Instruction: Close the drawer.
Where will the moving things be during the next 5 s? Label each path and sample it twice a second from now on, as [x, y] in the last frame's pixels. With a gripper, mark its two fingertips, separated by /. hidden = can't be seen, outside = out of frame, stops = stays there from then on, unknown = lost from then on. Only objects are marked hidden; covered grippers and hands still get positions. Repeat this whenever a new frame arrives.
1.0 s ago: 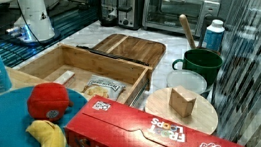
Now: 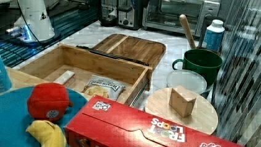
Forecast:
wooden drawer with black handle: [86, 77] [86, 77] [86, 77] [86, 77] [86, 77] [86, 77] [86, 77] [85, 78] [80, 82] [73, 88] [64, 97]
bag of chips: [103, 90] [103, 90] [103, 90] [103, 90] [103, 90] [103, 90] [103, 90] [102, 91] [98, 94] hidden hidden
small white and red box: [62, 82] [62, 82] [62, 82] [62, 82] [62, 82] [62, 82] [62, 82] [61, 82] [56, 86] hidden hidden
black robot gripper: outside outside [126, 19]/[128, 17] [126, 28]/[127, 26] [125, 36]/[126, 35] [125, 45]/[126, 43] [120, 52]/[121, 50] [115, 57]/[116, 56] [111, 62]/[113, 60] [108, 69]/[110, 67] [106, 78]/[108, 76]

